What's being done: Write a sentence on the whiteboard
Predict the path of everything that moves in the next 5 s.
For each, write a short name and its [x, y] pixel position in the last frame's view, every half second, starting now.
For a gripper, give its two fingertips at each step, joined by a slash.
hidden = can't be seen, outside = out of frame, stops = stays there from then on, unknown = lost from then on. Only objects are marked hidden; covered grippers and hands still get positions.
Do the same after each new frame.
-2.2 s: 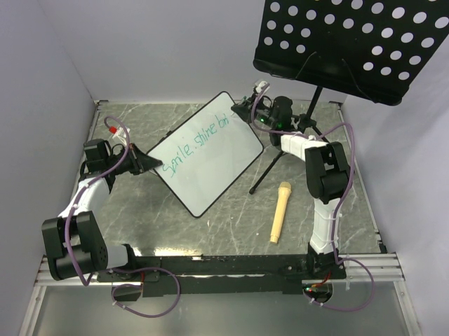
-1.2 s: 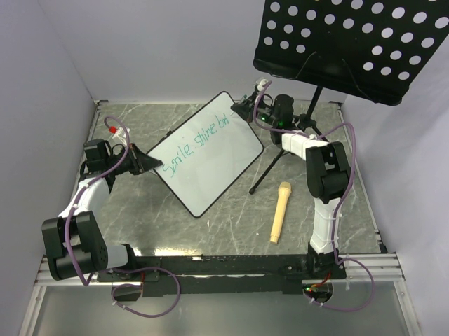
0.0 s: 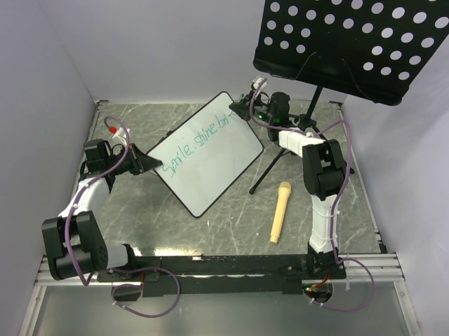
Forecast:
green marker: [236, 103] [235, 103] [235, 105] [236, 107] [236, 107] [236, 105] [237, 106] [238, 110] [237, 113] [236, 105] [236, 99]

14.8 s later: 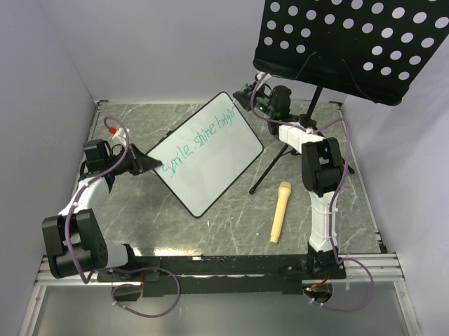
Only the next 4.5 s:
green marker: [240, 92] [239, 93] [239, 94] [239, 95] [239, 97] [240, 101] stops
robot's right gripper: [233, 94]/[234, 93] [232, 96]/[233, 95] [232, 96]/[233, 95] [232, 97]/[233, 96] [232, 99]/[233, 98] [233, 103]/[234, 102] stops

